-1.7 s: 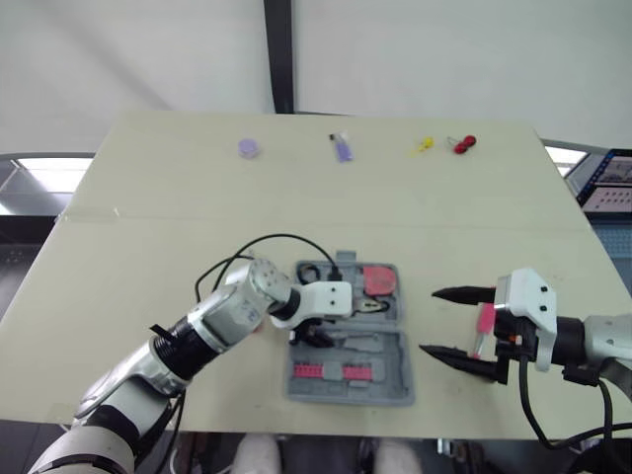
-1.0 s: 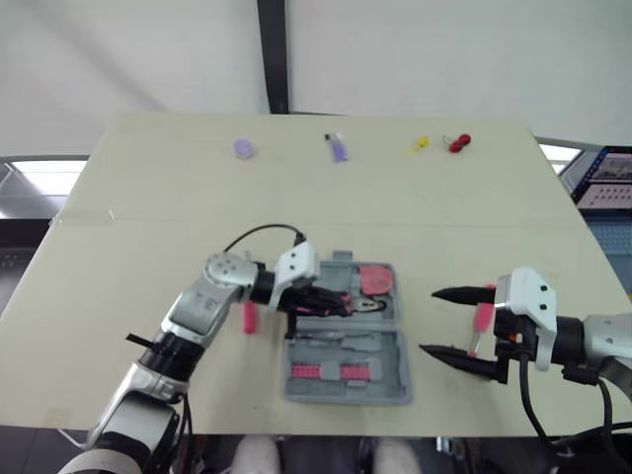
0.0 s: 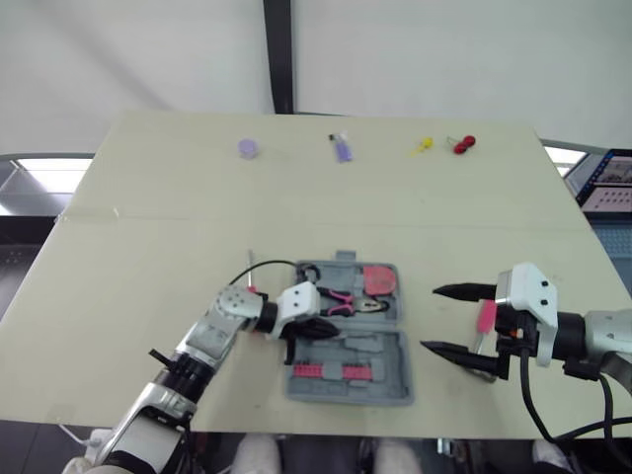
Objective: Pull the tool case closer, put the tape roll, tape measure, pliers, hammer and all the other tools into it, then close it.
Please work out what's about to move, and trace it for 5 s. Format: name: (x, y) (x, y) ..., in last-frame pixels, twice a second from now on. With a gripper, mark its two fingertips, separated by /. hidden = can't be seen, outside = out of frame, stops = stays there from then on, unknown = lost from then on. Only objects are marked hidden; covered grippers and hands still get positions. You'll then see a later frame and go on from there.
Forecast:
grey tool case: (350, 333) (350, 334) (350, 334) (349, 334) (339, 327) stops
clear tester screwdriver: (338, 335) (338, 336) (338, 337) (337, 336) (327, 329) stops
pink-handled hammer: (481, 336) (481, 336) (482, 337) (481, 337) (474, 332) (474, 332) (474, 331) (473, 330) (475, 331) (475, 331) (453, 315)
pink and black pliers: (342, 303) (342, 304) (343, 305) (342, 305) (333, 298) stops
left gripper: (341, 330)/(339, 335) (340, 331)/(338, 336) (339, 332)/(337, 337) (318, 323)/(320, 331) (215, 275)/(236, 297) (93, 307)/(132, 318) (177, 301)/(205, 324) (314, 279)/(323, 324) (361, 288)/(362, 340) (366, 291)/(366, 343) (343, 288)/(347, 338)
right gripper: (433, 291)/(420, 343) (433, 291)/(420, 342) (434, 290)/(421, 341) (451, 291)/(436, 337) (534, 299)/(506, 321) (587, 308)/(550, 315) (569, 318)/(535, 319) (535, 327)/(507, 325) (493, 338)/(475, 334) (476, 348)/(463, 344) (456, 332)/(445, 332)

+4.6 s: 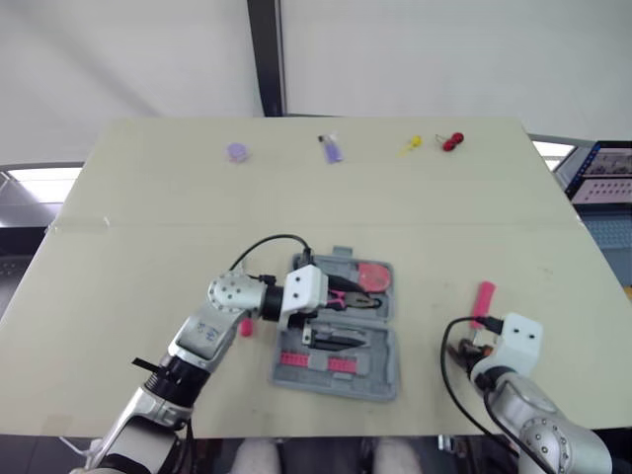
pink-handled hammer: (475, 331) (447, 311) (419, 292) (391, 273) (356, 306) (335, 330) (332, 336) (327, 340) (326, 342) stops
pink-handled screwdriver: (246, 297) (244, 298) (242, 298) (240, 298) (235, 301) stops
black tape roll: (306, 267) (304, 267) (302, 267) (299, 267) (294, 267) stops
left gripper: (366, 290)/(366, 343) (337, 287)/(342, 337) (307, 284)/(317, 332) (278, 281)/(292, 327) (247, 314)/(269, 358) (230, 333)/(256, 376) (231, 333)/(257, 375) (229, 333)/(255, 374) stops
right gripper: (474, 350)/(461, 347) (451, 328)/(441, 328) (429, 305)/(422, 309) (406, 283)/(402, 290) (376, 307)/(374, 317) (358, 325)/(356, 335) (353, 330)/(352, 341) (348, 334)/(347, 344) (347, 336)/(346, 346) stops

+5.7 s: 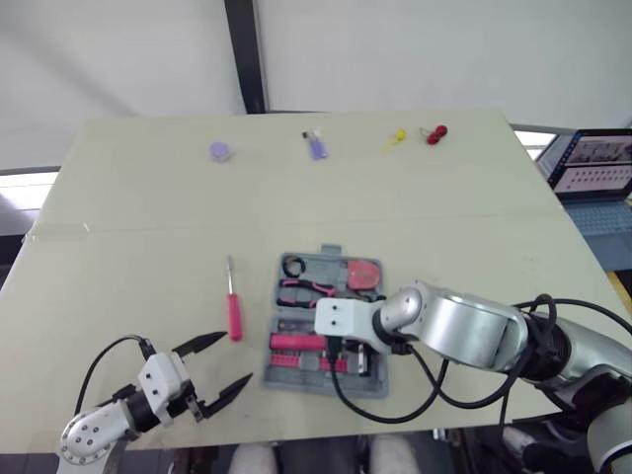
left gripper: (227, 332)/(253, 372) (228, 331)/(254, 371) (231, 326)/(258, 366) (232, 324)/(258, 364) (232, 323)/(258, 363) (233, 319)/(260, 359) (235, 315)/(260, 355) (236, 311)/(261, 351) stops
right gripper: (346, 340)/(345, 350) (346, 338)/(343, 354) (325, 326)/(324, 334) (319, 334)/(319, 337) (321, 338)/(321, 342) (322, 340)/(322, 344) (324, 337)/(325, 343) (326, 335)/(327, 340) (324, 338)/(325, 343) (324, 342)/(325, 346) (325, 344)/(326, 348)

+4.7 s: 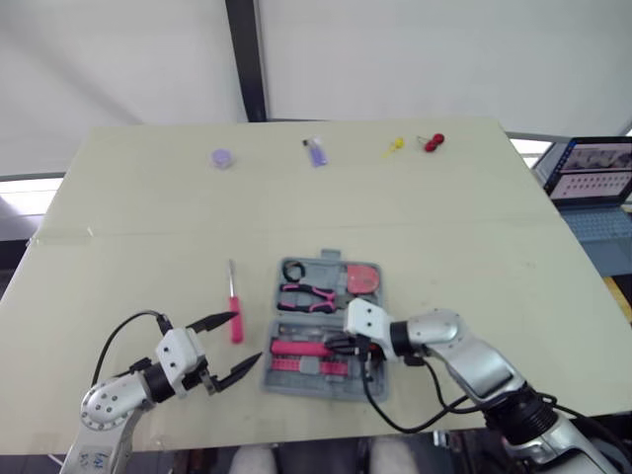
pink-handled screwdriver: (234, 304) (235, 305) (236, 304) (237, 301) (238, 299) (239, 299) (240, 298) (242, 298) (244, 297) (245, 293) (228, 268)
left gripper: (239, 312)/(263, 353) (240, 314)/(264, 353) (204, 311)/(234, 342) (126, 301)/(168, 317) (100, 297)/(150, 301) (134, 298)/(188, 295) (168, 299)/(226, 289) (191, 305)/(250, 293) (204, 315)/(256, 306) (236, 304)/(250, 302) (219, 277)/(232, 279)
right gripper: (324, 343)/(325, 347) (326, 345)/(327, 349) (374, 336)/(366, 342) (476, 314)/(449, 323) (505, 291)/(471, 307) (451, 267)/(425, 293) (396, 244)/(378, 280) (367, 232)/(355, 275) (367, 234)/(357, 280) (365, 239)/(356, 286) (366, 241)/(357, 289)

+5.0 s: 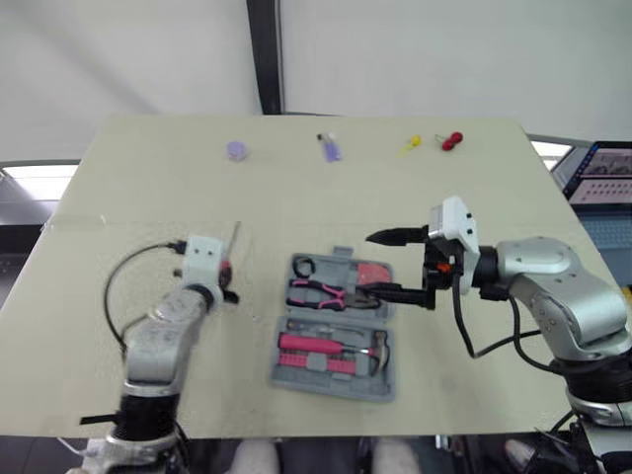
pink-handled screwdriver: (226, 266) (259, 299) (293, 331) (326, 364) (330, 370) (334, 375) stops
left gripper: (217, 276)/(230, 276) (250, 301)/(257, 308) (282, 327)/(283, 340) (314, 353)/(310, 372) (318, 358)/(315, 377) (322, 364)/(320, 382) (326, 367)/(323, 385) stops
right gripper: (365, 239)/(355, 287) (380, 263)/(376, 317) (395, 288)/(396, 347) (410, 312)/(417, 377) (409, 312)/(416, 376) (408, 311)/(414, 375) (408, 311)/(414, 374) (409, 310)/(414, 372) stops

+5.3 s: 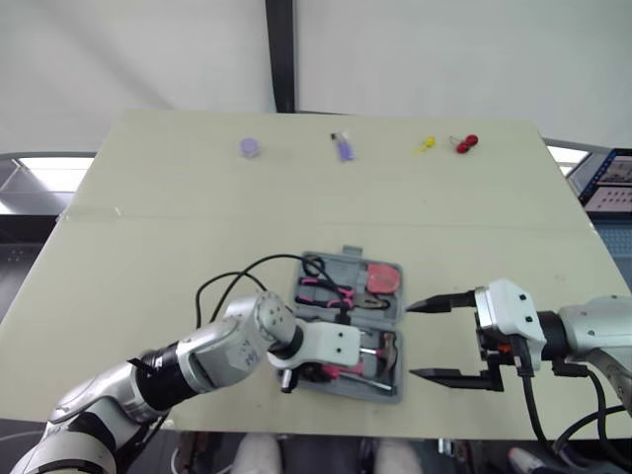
grey tool case: (345, 326) (344, 326) (343, 326) (342, 326) (345, 326) (343, 326) (341, 327) (340, 327) (340, 327) (339, 330) (336, 341)
clear tester screwdriver: (332, 329) (331, 329) (330, 329) (329, 329) (332, 329) (331, 329) (329, 329) (328, 329) (328, 329) (327, 334) (325, 346)
pink-handled hammer: (344, 349) (343, 348) (342, 348) (341, 348) (343, 349) (341, 348) (339, 348) (338, 348) (338, 348) (337, 352) (335, 365)
pink-handled screwdriver: (337, 374) (335, 376) (334, 378) (333, 379) (337, 380) (335, 380) (333, 380) (331, 380) (331, 380) (332, 386) (332, 401)
pink and black pliers: (342, 296) (340, 296) (339, 296) (338, 296) (341, 296) (339, 296) (337, 297) (336, 297) (336, 297) (333, 301) (328, 312)
black tape roll: (313, 266) (312, 266) (311, 266) (310, 266) (313, 266) (312, 266) (309, 267) (307, 268) (307, 268) (304, 272) (298, 282)
pink tape measure: (383, 278) (382, 278) (381, 278) (379, 277) (382, 278) (381, 278) (378, 278) (376, 278) (376, 278) (373, 280) (369, 288)
left gripper: (330, 365)/(327, 382) (331, 355)/(328, 374) (332, 344)/(328, 365) (334, 333)/(329, 356) (330, 372)/(327, 378) (323, 351)/(324, 365) (307, 316)/(315, 344) (286, 293)/(296, 324) (274, 308)/(274, 312) (291, 314)/(289, 318) (288, 328)/(286, 331)
right gripper: (405, 309)/(409, 371) (406, 307)/(409, 369) (407, 306)/(410, 367) (408, 304)/(411, 364) (415, 302)/(416, 359) (424, 300)/(420, 352) (437, 291)/(425, 333) (439, 292)/(424, 320) (402, 320)/(400, 324) (386, 324)/(385, 327) (384, 333)/(383, 336)

